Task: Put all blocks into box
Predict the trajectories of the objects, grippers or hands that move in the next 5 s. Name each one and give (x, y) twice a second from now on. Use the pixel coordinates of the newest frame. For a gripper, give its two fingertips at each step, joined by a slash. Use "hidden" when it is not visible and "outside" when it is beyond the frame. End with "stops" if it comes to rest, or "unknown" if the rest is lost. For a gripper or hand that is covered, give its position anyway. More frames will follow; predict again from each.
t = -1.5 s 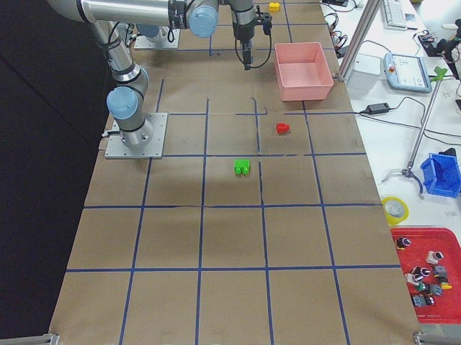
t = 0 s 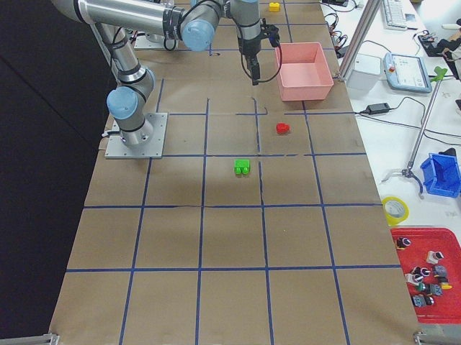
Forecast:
green block: (242, 167) (242, 167) (242, 167) (242, 167) (242, 167) (242, 167) (242, 167) (241, 167) (253, 153) (271, 132) (289, 111)
robot's left gripper: outside outside outside (244, 1)/(233, 4) (243, 5)/(232, 9) (245, 8)/(233, 12) (245, 9)/(234, 13) (245, 10)/(234, 14) (245, 12)/(235, 15) (244, 11)/(236, 14) (248, 1)/(241, 5)
robot's right gripper: (251, 71)/(256, 86) (253, 110)/(257, 128) (253, 133)/(256, 151) (249, 144)/(251, 162) (245, 151)/(246, 169) (245, 157)/(246, 175) (243, 158)/(244, 176) (242, 162)/(242, 176) (242, 165)/(242, 176) (256, 155)/(258, 167) (288, 113)/(292, 124)

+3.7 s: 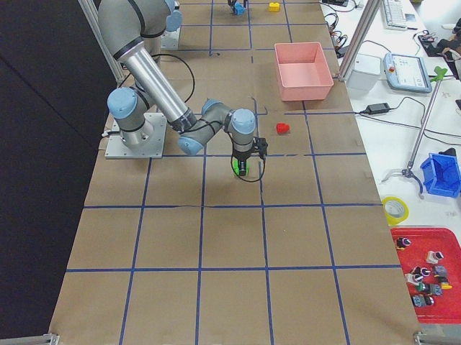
green block: (241, 167) (259, 146) (277, 125) (291, 101) (297, 70) (302, 52) (301, 55) (299, 64) (297, 73) hidden hidden
blue block: (238, 9) hidden hidden hidden hidden hidden hidden hidden hidden hidden (302, 61)
robot's left gripper: (245, 11)/(235, 14) (244, 12)/(236, 15) (245, 9)/(237, 12) outside outside outside outside (292, 2)/(294, 7) (301, 25)/(304, 31) (302, 52)/(305, 58) (303, 50)/(307, 58)
robot's right gripper: (241, 164)/(242, 176) (245, 163)/(246, 175) (266, 146)/(269, 158) (294, 97)/(298, 107) (300, 61)/(304, 71) (301, 47)/(304, 57) (302, 43)/(306, 58) (304, 47)/(310, 62) (302, 69)/(308, 84) (292, 94)/(297, 108) (287, 111)/(292, 124)

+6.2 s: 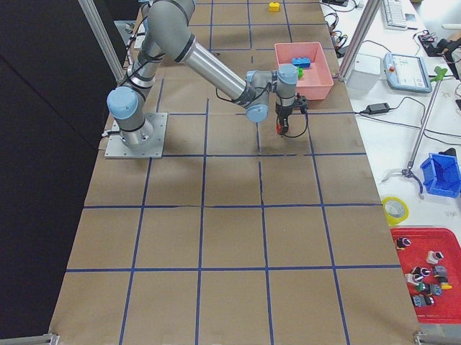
red block: (282, 128) (289, 108) (296, 89) (303, 75) (308, 73) (312, 70) stops
yellow block: (274, 7) (274, 7) (274, 7) (274, 7) (274, 7) (274, 7) hidden hidden hidden hidden (304, 33)
robot's left gripper: outside outside outside (274, 1)/(274, 8) (274, 5)/(274, 12) (274, 7)/(273, 13) (275, 8)/(274, 13) outside/(282, 1) outside (302, 4)/(306, 9) (302, 35)/(305, 41)
robot's right gripper: (282, 126)/(283, 136) (283, 125)/(284, 130) (294, 103)/(295, 108) (303, 67)/(305, 73) (308, 53)/(309, 58) (309, 47)/(311, 59) (309, 47)/(313, 61) (300, 56)/(307, 70) (281, 40)/(288, 54) (253, 41)/(258, 55) (246, 47)/(251, 61)

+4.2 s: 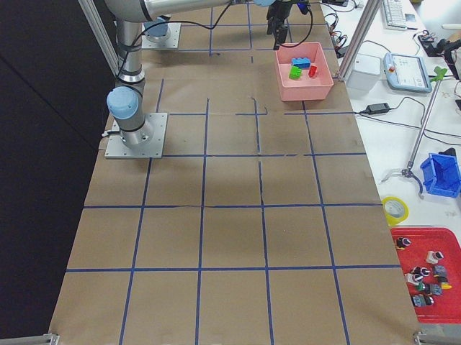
yellow block: hidden (304, 27) (304, 39) (303, 52) (303, 56) (303, 60) stops
robot's left gripper: outside (302, 14)/(306, 20) (301, 43)/(305, 49) (302, 48)/(306, 56) (301, 28)/(306, 38) (280, 3)/(283, 12) outside outside outside outside outside
robot's right gripper: (271, 36)/(277, 50) (249, 45)/(254, 59) (246, 45)/(251, 59) (246, 38)/(251, 52) (245, 40)/(248, 54) (246, 42)/(248, 56) (244, 41)/(246, 55) (245, 44)/(247, 58) (247, 48)/(248, 62) stops

